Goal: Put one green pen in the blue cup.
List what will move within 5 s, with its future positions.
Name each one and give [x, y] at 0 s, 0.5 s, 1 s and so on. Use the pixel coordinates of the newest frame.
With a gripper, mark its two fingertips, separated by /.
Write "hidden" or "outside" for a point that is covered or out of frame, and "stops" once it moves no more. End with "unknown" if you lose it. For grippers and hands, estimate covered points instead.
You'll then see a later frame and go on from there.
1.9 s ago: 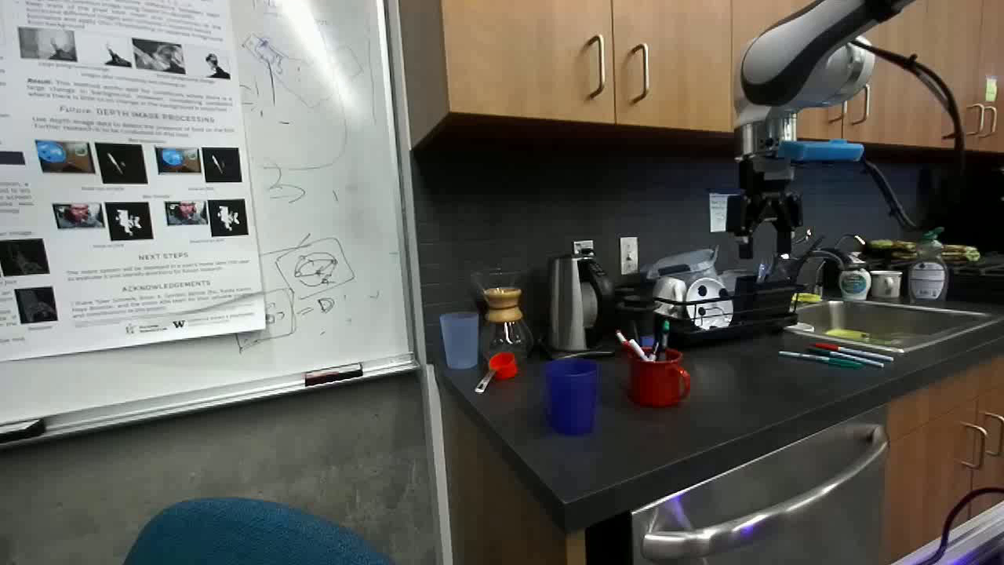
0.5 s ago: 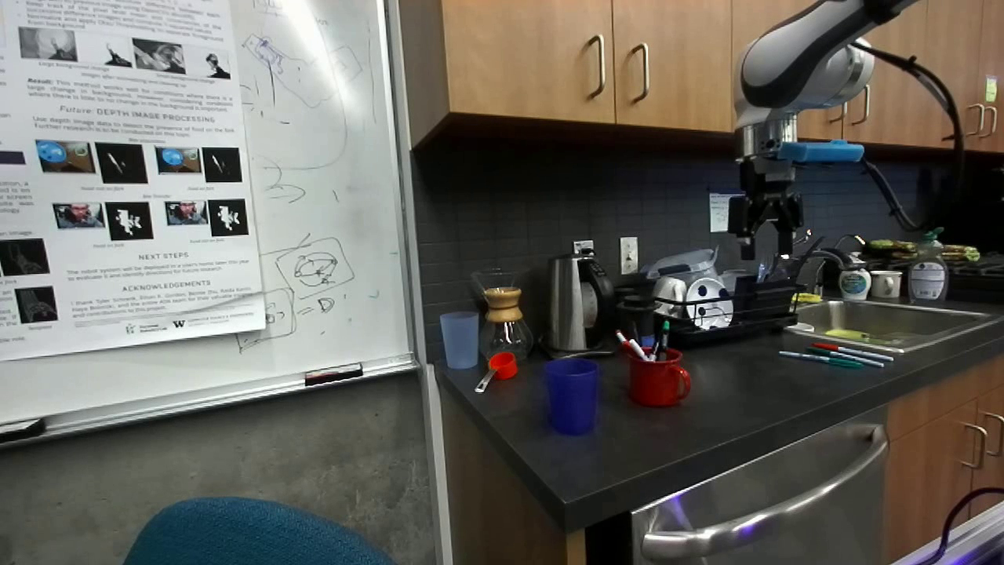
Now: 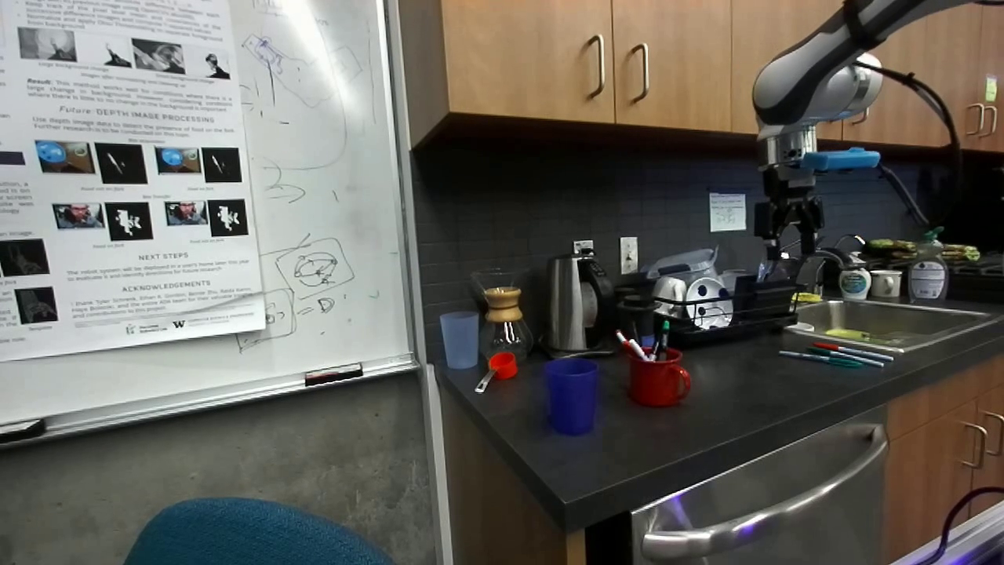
gripper: [807, 256]/[776, 262] [822, 270]/[799, 275] [821, 271]/[798, 276] [819, 293]/[797, 300] [824, 323]/[803, 331] [825, 339]/[807, 347] [818, 345]/[805, 354] [824, 348]/[813, 356] [829, 349]/[818, 357] [832, 348]/[822, 358] [816, 340]/[806, 351]

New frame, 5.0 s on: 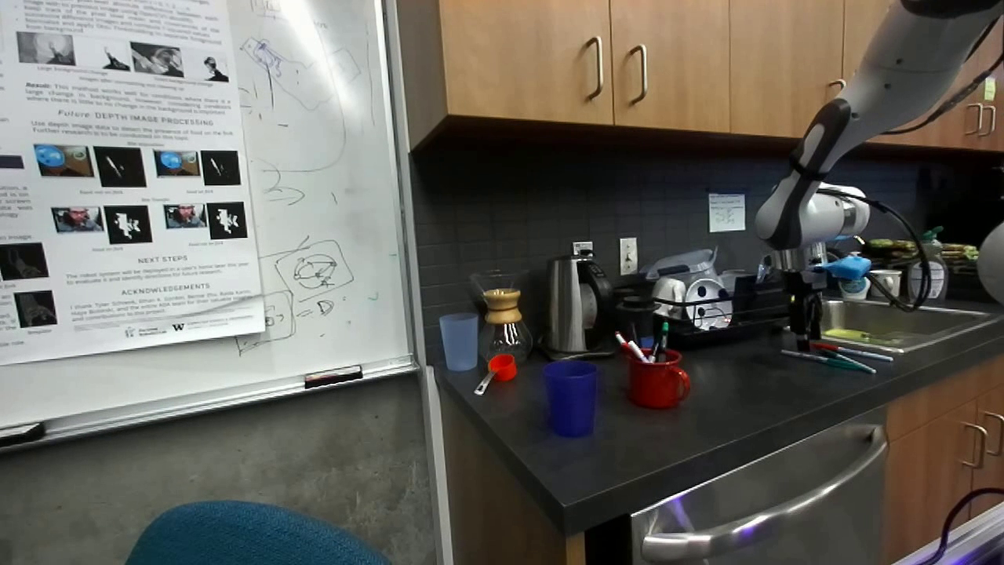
green pen: [825, 359] [825, 359] [825, 359] [825, 359] [825, 359] [819, 362] [814, 363] [816, 361] [815, 345] [817, 326] [800, 303]
gripper: [816, 340]/[806, 351] [809, 341]/[797, 351] [811, 345]/[800, 356] [814, 354]/[803, 365] [813, 359]/[802, 368] [808, 361]/[802, 366] [804, 363]/[803, 364] [806, 360]/[806, 362] [807, 345]/[807, 346] [805, 327]/[806, 329] [790, 304]/[792, 306]

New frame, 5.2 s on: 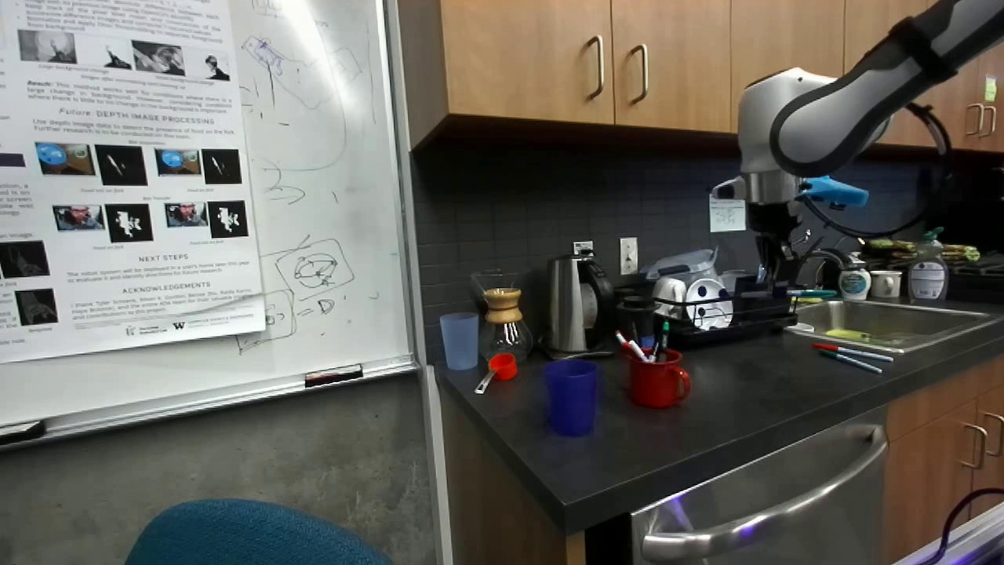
green pen: [791, 293] [778, 291] [765, 289] [750, 286] [730, 281] [711, 276] [685, 289] [674, 299] [668, 304] [649, 298] [629, 292]
gripper: [776, 295]/[778, 298] [746, 288]/[748, 291] [744, 288]/[747, 291] [744, 288]/[747, 291] [726, 284]/[729, 287] [699, 272]/[704, 276] [673, 291]/[678, 295] [657, 306]/[662, 310] [657, 307]/[662, 310] [644, 300]/[649, 303] [619, 294]/[624, 297]

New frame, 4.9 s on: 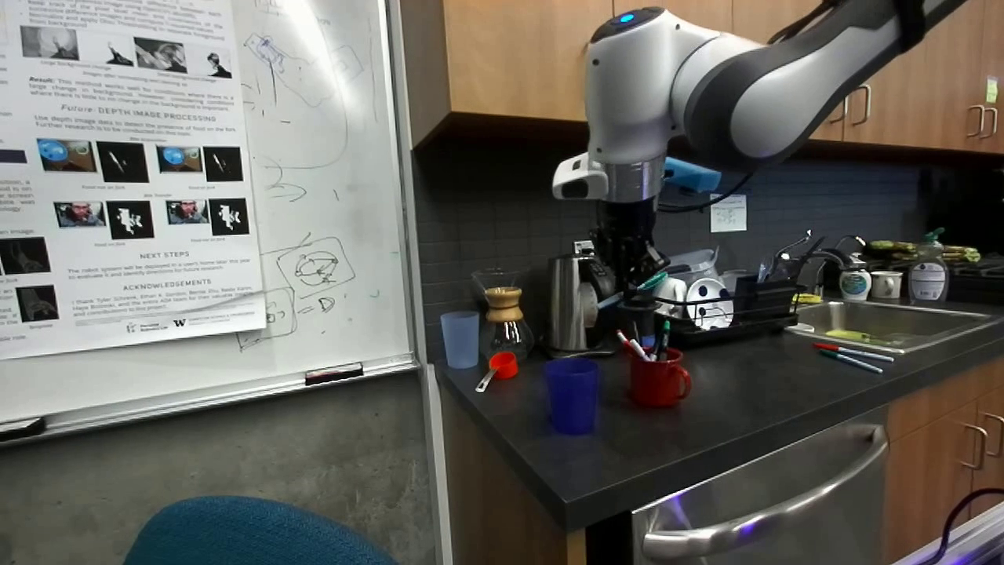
green pen: [632, 292] [611, 291] [601, 299] [604, 302] [604, 314] [605, 326] [596, 325] [592, 327] [594, 329] [588, 342] [574, 381]
gripper: [622, 294]/[627, 297] [601, 296]/[606, 299] [592, 302]/[597, 305] [594, 309]/[600, 311] [595, 323]/[601, 325] [599, 333]/[605, 335] [587, 332]/[594, 334] [583, 334]/[589, 336] [588, 335]/[595, 337] [580, 334]/[604, 341] [567, 328]/[617, 343]

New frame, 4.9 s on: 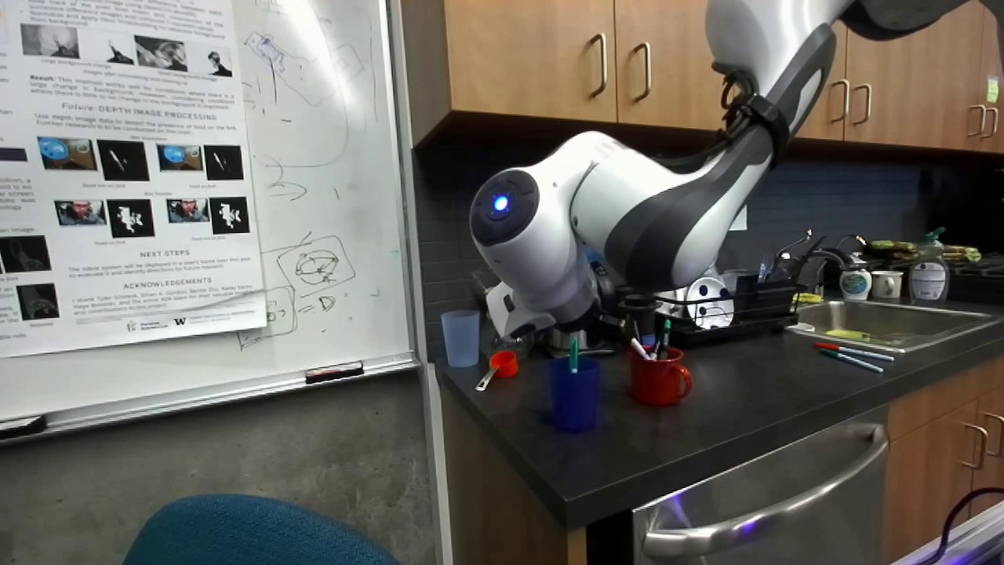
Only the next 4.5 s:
gripper: [570, 330]/[614, 342] [559, 335]/[610, 352] [537, 317]/[585, 340] [573, 294]/[611, 316] [631, 286]/[656, 306] [642, 288]/[665, 308] [657, 287]/[665, 308] [685, 286]/[673, 303] [722, 288]/[693, 300] [739, 288]/[705, 299]

